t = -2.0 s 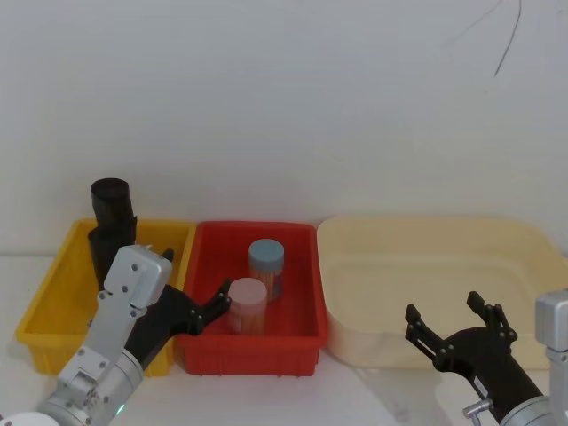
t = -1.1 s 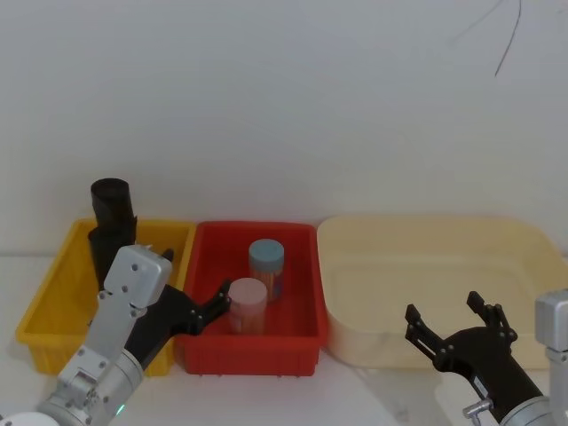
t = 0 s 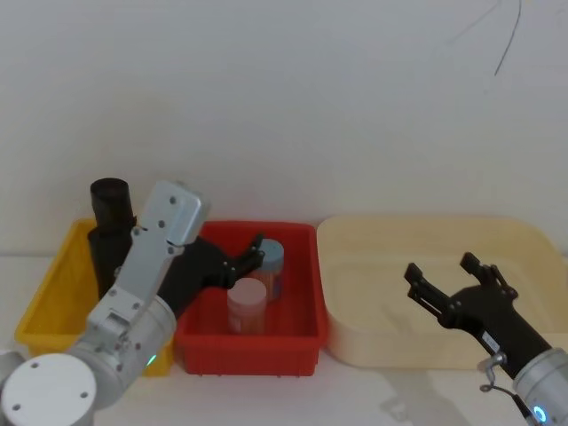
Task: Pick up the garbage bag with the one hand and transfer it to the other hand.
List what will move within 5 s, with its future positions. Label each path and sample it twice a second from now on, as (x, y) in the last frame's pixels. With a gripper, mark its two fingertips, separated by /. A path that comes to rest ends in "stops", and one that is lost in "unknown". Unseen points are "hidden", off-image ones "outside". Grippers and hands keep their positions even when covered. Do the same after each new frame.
left gripper: (199, 210)/(260, 238) (111, 217)/(182, 246) (60, 226)/(136, 252) (46, 227)/(124, 259) (41, 224)/(121, 254) (42, 202)/(125, 231) (37, 193)/(120, 220) (23, 201)/(103, 226) (10, 210)/(86, 233) (20, 214)/(92, 237) (29, 219)/(98, 241)
right gripper: (412, 267)/(467, 257) (357, 245)/(410, 233) (288, 242)/(342, 220) (246, 251)/(298, 220) (227, 258)/(278, 227) (225, 262)/(276, 232) (223, 265)/(275, 236) (223, 266)/(274, 237) (223, 266)/(272, 239) (226, 272)/(275, 245) (230, 278)/(277, 252)

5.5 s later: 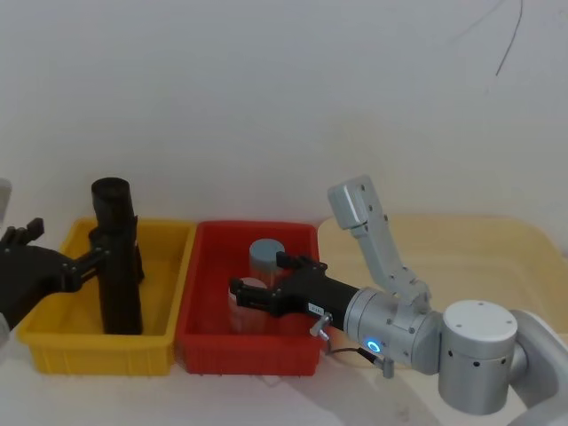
left gripper: (39, 223)/(104, 245) (64, 223)/(127, 241) (75, 222)/(136, 237) (83, 223)/(142, 237) (95, 228)/(151, 241) (102, 231)/(157, 244) stops
right gripper: (233, 284)/(280, 258) (233, 285)/(279, 259) (235, 284)/(280, 259) (238, 284)/(283, 259) (241, 284)/(284, 262) (238, 288)/(282, 265) (231, 291)/(274, 265) (226, 295)/(269, 267) (224, 301)/(266, 272) (220, 305)/(263, 276) (224, 302)/(256, 280)

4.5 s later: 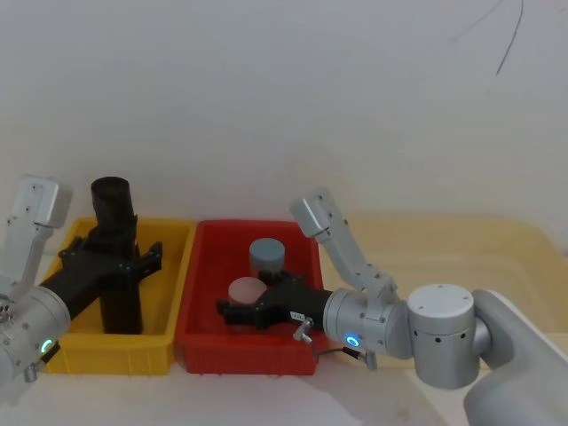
black garbage bag roll: (117, 280) (117, 280) (117, 280) (122, 280) (122, 280) (122, 280) (129, 270) (161, 219) (193, 167) (234, 125) (313, 120)
pink-lidded toothpick jar: (248, 308) (246, 308) (244, 308) (244, 308) (244, 308) (244, 308) (253, 299) (295, 252) (338, 204) (388, 171) (466, 193)
left gripper: (104, 233)/(159, 246) (104, 233)/(159, 246) (106, 233)/(157, 244) (117, 236)/(147, 242) (118, 236)/(146, 242) (120, 237)/(145, 242) (127, 226)/(150, 231) (158, 174)/(182, 181) (189, 121)/(213, 130) (230, 78)/(255, 89) (312, 73)/(334, 84)
right gripper: (220, 305)/(263, 276) (224, 302)/(256, 280) (225, 300)/(253, 280) (225, 300)/(253, 280) (225, 300)/(253, 280) (225, 300)/(253, 280) (233, 290)/(262, 271) (277, 240)/(309, 223) (321, 191)/(356, 174) (372, 155)/(409, 140) (449, 177)/(489, 163)

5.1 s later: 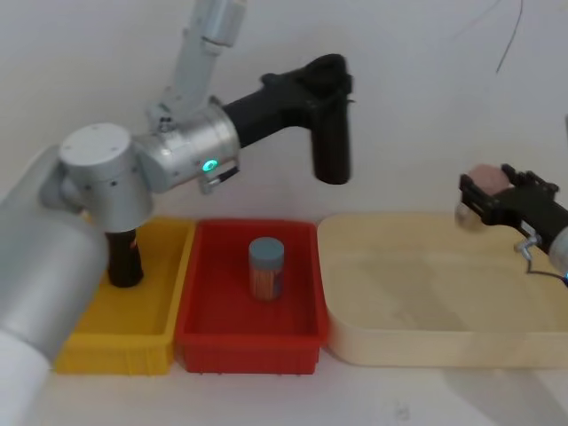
black garbage bag roll: (328, 119) (401, 123) (414, 125) (420, 126) (421, 126) (421, 126) (421, 126) (420, 126) (419, 127) stops
pink-lidded toothpick jar: (482, 197) (479, 281) (484, 274) stops
left gripper: (328, 72)/(350, 83) (400, 74)/(422, 85) (414, 76)/(435, 87) (421, 76)/(442, 88) (422, 76)/(443, 88) (422, 76)/(443, 88) (422, 76)/(443, 88) (422, 76)/(443, 88) (422, 76)/(443, 88) (422, 76)/(443, 88) (416, 74)/(451, 93)
right gripper: (464, 181)/(505, 168) (477, 189)/(525, 178) (474, 192)/(528, 179) (458, 195)/(512, 177) (431, 190)/(483, 162) (409, 175)/(472, 138) (396, 158)/(453, 128) (387, 150)/(440, 122) (389, 141)/(430, 126) (391, 138)/(424, 127) (392, 138)/(424, 127)

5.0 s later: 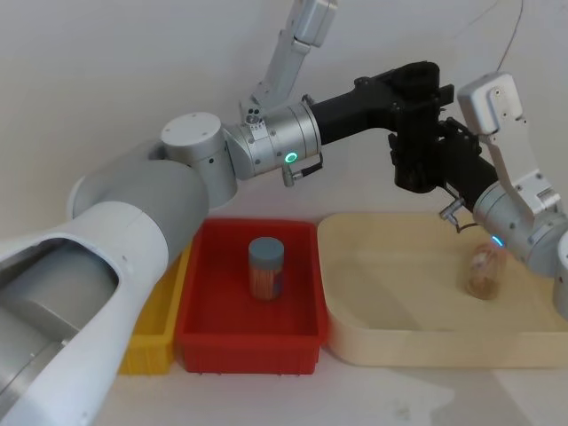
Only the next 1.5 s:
black garbage bag roll: (416, 128) (457, 128) (511, 177) (535, 308)
pink-lidded toothpick jar: (486, 271) (486, 271) (484, 269) (477, 264)
right gripper: (392, 138)/(424, 127) (433, 136)/(465, 126) (487, 151)/(523, 141) (510, 166)/(566, 153)

